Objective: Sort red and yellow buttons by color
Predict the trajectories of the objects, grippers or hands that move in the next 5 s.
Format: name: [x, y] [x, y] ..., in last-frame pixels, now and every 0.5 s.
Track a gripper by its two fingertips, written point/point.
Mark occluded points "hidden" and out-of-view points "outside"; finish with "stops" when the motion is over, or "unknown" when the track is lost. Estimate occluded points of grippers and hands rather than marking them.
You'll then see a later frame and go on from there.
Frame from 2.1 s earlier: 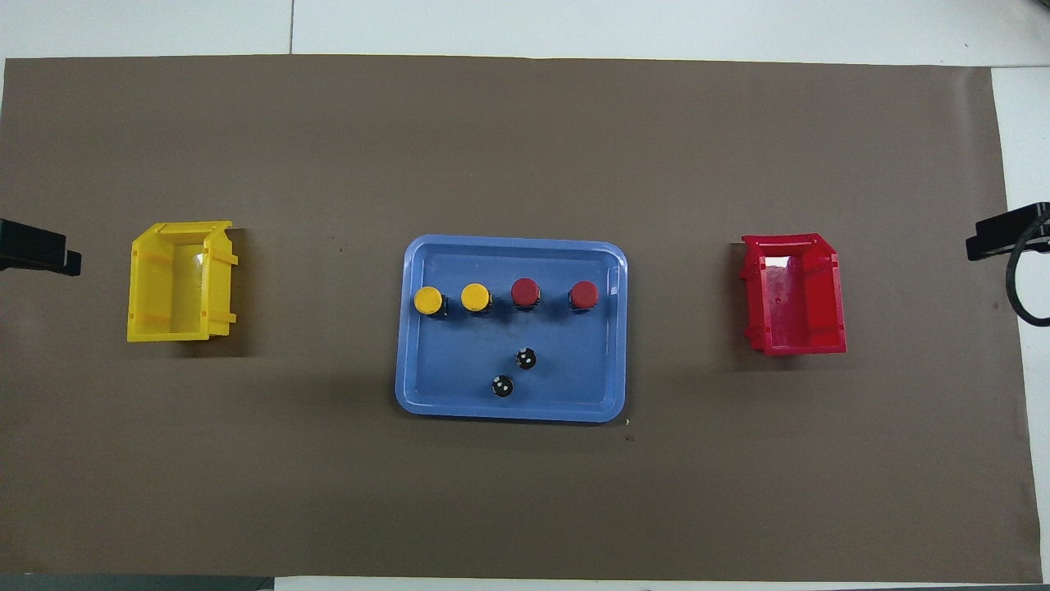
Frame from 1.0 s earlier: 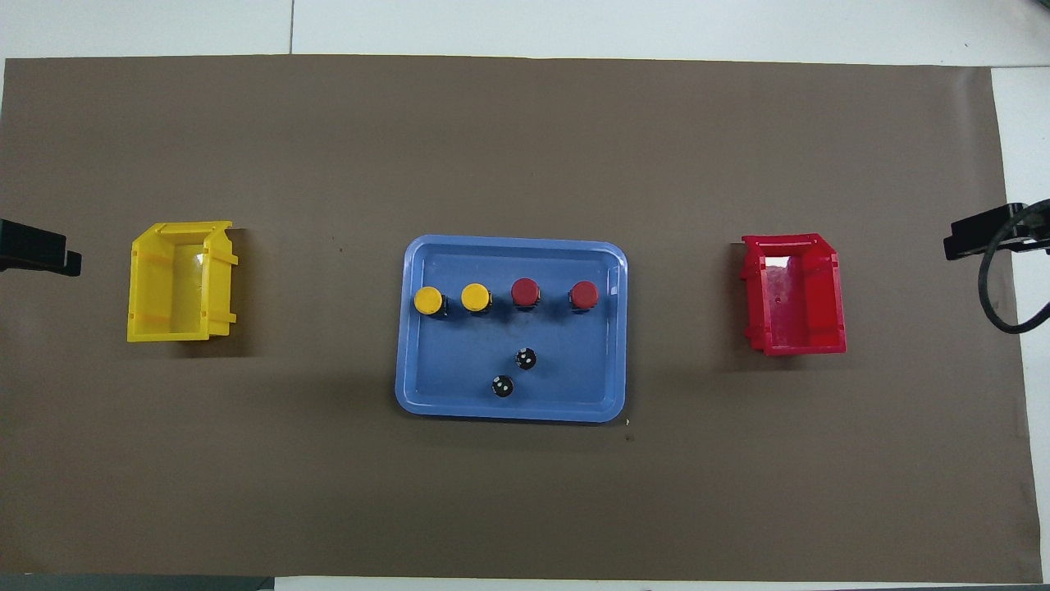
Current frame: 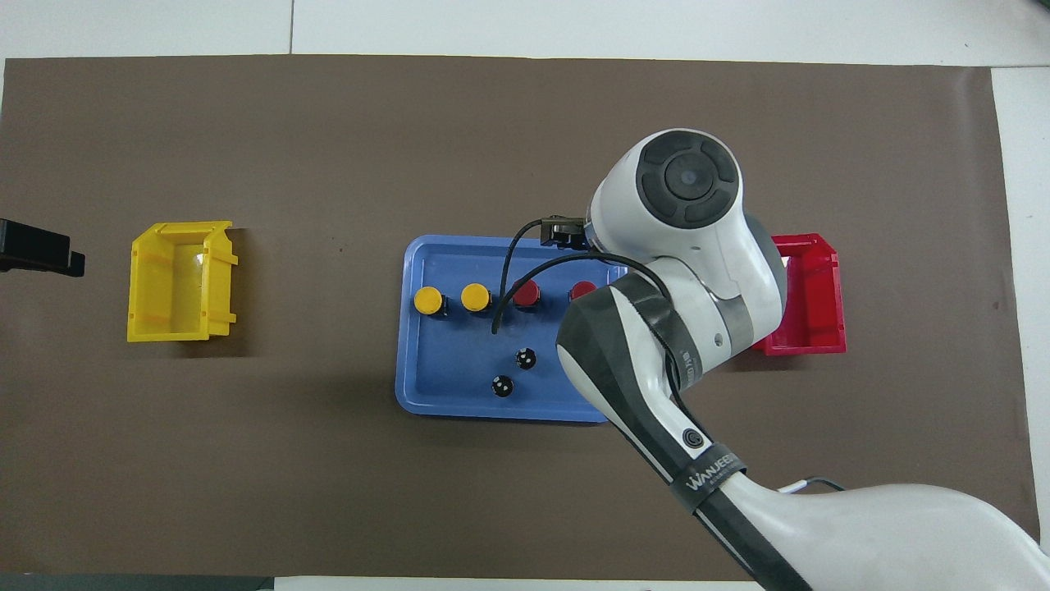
red button: [582, 295] hidden hidden hidden hidden hidden hidden hidden hidden [794, 314] hidden
yellow button: [430, 302] [430, 302] [430, 302] [430, 302] [430, 302] [430, 302] [430, 302] [430, 302] [430, 300] [403, 286] [288, 256]
robot's left gripper: [71, 264]/outside [49, 265]/outside [54, 270]/outside [65, 260]/outside [317, 232]/[249, 247] [415, 259]/[369, 269] [436, 284]/[392, 293] [438, 285]/[394, 294] [441, 292]/[410, 299] [430, 278]/[403, 286] [268, 239]/[237, 243]
robot's right gripper: [632, 243]/[566, 238] [613, 277]/[556, 275] [611, 292]/[563, 291] [596, 293]/[570, 293] [754, 230]/[724, 231] [830, 267]/[803, 267] [810, 303]/[785, 304] [807, 312]/[780, 314] [825, 299]/[788, 303] [856, 255]/[804, 261] [664, 226]/[600, 226]

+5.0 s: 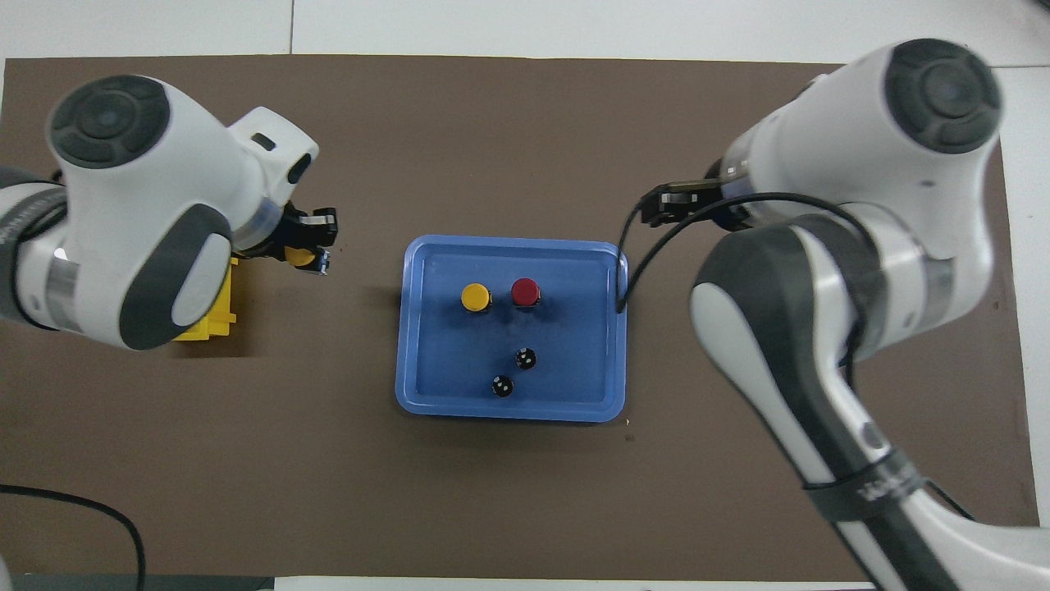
red button: [525, 294] [525, 294] hidden hidden hidden hidden hidden hidden [794, 277] stops
yellow button: [305, 256] [156, 264] [159, 298] [173, 304] [176, 304] [176, 304] [176, 304] [176, 304] [176, 304] hidden [176, 304]
yellow button: [476, 299] [476, 299] [476, 299] [476, 299] [476, 299] [476, 299] [476, 299] hidden hidden [384, 256] [199, 226]
robot's left gripper: [290, 241]/[259, 246] [146, 253]/[115, 258] [162, 289]/[133, 294] [182, 296]/[155, 300] [185, 293]/[149, 299] [193, 245]/[141, 253] [415, 264]/[354, 276] [493, 286]/[438, 296] [480, 288]/[452, 294] [434, 261]/[407, 268] [185, 206]/[152, 209]
robot's right gripper: [691, 220]/[626, 221] [556, 266]/[501, 267] [545, 288]/[499, 290] [538, 294]/[516, 295] [662, 221]/[637, 221] [833, 229]/[808, 231] [810, 262]/[788, 263] [801, 276]/[779, 277] [818, 270]/[780, 274] [841, 244]/[796, 250] [901, 236]/[822, 245]

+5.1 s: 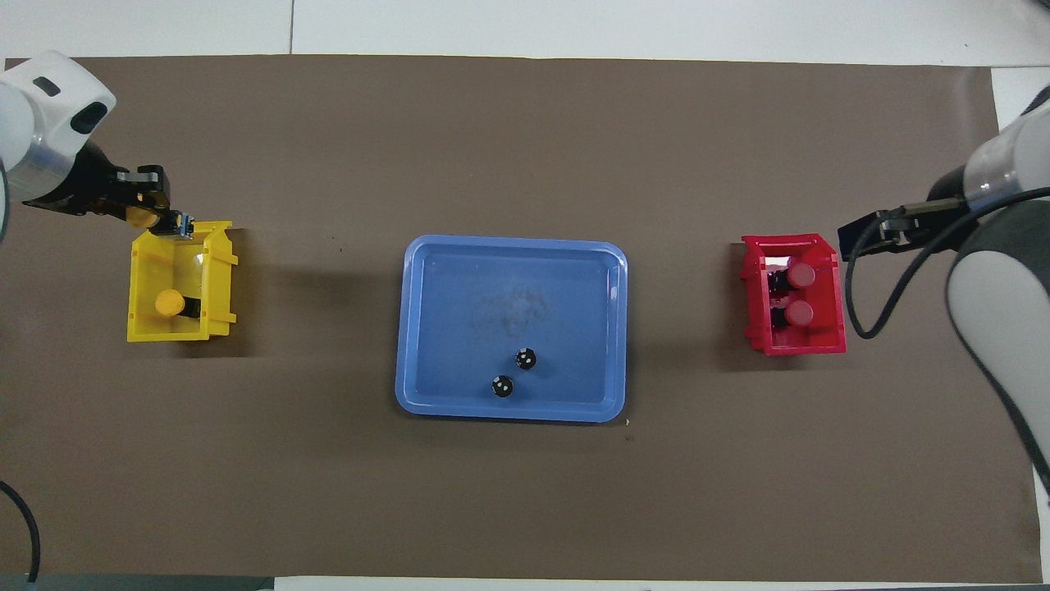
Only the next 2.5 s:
yellow button: [156, 218] [146, 225] [159, 244] [170, 254] stops
robot's left gripper: [158, 205]/[125, 209] [144, 211]/[113, 215] [158, 236]/[129, 239] [181, 250]/[154, 253] [180, 243]/[136, 247] [151, 229]/[78, 224]
robot's right gripper: [935, 242]/[851, 250] [1036, 254]/[939, 256] [1029, 255]/[933, 258] [1028, 255]/[932, 258] [1004, 254]/[909, 261] [1004, 255]/[909, 261]

